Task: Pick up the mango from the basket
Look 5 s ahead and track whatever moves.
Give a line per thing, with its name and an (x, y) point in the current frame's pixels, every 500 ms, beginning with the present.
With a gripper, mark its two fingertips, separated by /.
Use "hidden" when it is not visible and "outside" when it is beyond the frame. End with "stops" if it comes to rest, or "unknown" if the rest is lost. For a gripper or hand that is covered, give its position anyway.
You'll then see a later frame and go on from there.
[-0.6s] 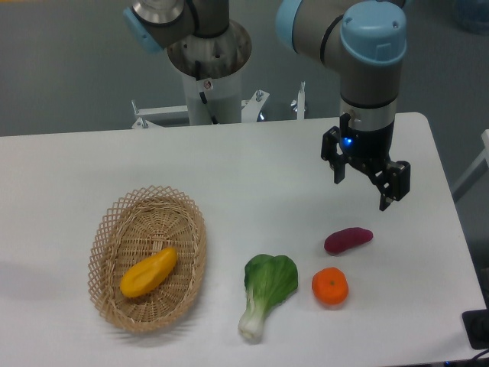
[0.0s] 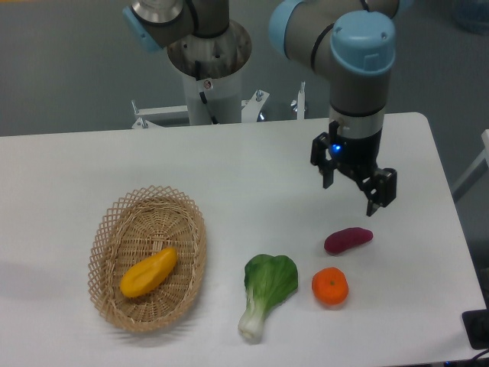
yellow mango: (149, 273) (149, 273) (149, 273) (149, 273) (149, 273) (149, 273) (149, 275) (169, 271) (259, 244) (349, 201) (380, 182)
gripper: (372, 210)/(332, 184) (307, 245)/(263, 227) (213, 271)/(174, 250) (173, 282)/(140, 257) (165, 280)/(134, 255) (161, 281)/(135, 260) (155, 278)/(141, 266) (164, 278)/(149, 266) (268, 245)/(251, 233) (376, 197)/(359, 186) (391, 182)/(374, 170)

